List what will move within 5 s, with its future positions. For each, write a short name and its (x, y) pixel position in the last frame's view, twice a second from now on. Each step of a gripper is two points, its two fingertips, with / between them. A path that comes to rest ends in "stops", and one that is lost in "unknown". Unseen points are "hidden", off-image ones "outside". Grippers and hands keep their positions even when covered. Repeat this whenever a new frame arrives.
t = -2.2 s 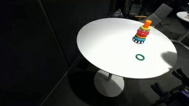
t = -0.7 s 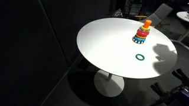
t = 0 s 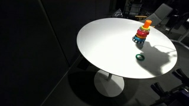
gripper: (176, 30)/(166, 34) (169, 33)/(161, 38) (169, 33)/(161, 37) (162, 34)/(155, 39) (156, 39)/(149, 45) (152, 45)/(146, 51) (149, 50)/(143, 56) (147, 51)/(142, 57) (143, 51)/(138, 57) (140, 52)/(135, 58) (140, 52)/(134, 59)

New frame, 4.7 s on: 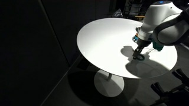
green ring: (140, 57) (140, 57) (140, 57) (140, 56) (143, 46) (148, 34) (154, 24) (157, 19) (154, 19) (150, 19) (149, 21)
gripper: (140, 52)/(134, 59) (140, 53)/(135, 59) (139, 54)/(134, 60) (139, 53)/(135, 57) (141, 45)/(136, 48) (147, 32)/(142, 35) (155, 22)/(149, 25) (158, 16)/(151, 19) (156, 14)/(150, 17) (152, 16)/(145, 18) (148, 18)/(142, 20)

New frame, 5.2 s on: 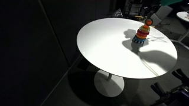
gripper: (148, 19)/(142, 21) (148, 19)/(142, 21) (150, 18)/(141, 20) (150, 17)/(141, 20) (151, 15)/(142, 18) (154, 15)/(145, 18) (157, 16)/(148, 19) (160, 15)/(150, 19) (161, 16)/(151, 19) (162, 16)/(152, 19) (163, 16)/(152, 20)

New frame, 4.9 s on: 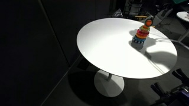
gripper: (162, 16)/(152, 20) (163, 16)/(153, 20) (165, 16)/(154, 20) (166, 16)/(155, 20) (166, 16)/(155, 20) (164, 14)/(154, 18) (159, 16)/(149, 19) (158, 20)/(148, 22) (160, 20)/(150, 22) (159, 22)/(151, 23) (155, 24)/(153, 24)

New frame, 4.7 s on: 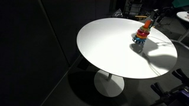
green ring: (151, 24) (152, 23) (152, 22) (153, 21) (153, 19) (154, 18) (155, 18) (154, 19) (151, 18) (150, 18) (152, 18)
gripper: (158, 22)/(151, 24) (155, 24)/(153, 25) (155, 24)/(153, 24) (155, 20)/(153, 21) (156, 20)/(154, 20) (157, 18)/(156, 19) (159, 18)/(157, 18) (157, 19)/(156, 20) (154, 19)/(153, 20) (152, 20)/(151, 21) (156, 19)/(154, 20)

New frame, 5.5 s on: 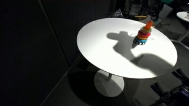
green ring: (154, 19) (155, 21) (155, 21) (154, 22) (153, 22) (152, 23) stops
gripper: (157, 18)/(156, 20) (158, 19)/(156, 20) (157, 20)/(155, 21) (156, 20)/(154, 21) (154, 20)/(153, 21) (154, 20)/(152, 21) (156, 17)/(150, 24) (155, 13)/(147, 23) (150, 14)/(141, 22) (148, 14)/(138, 22) (149, 15)/(139, 21)

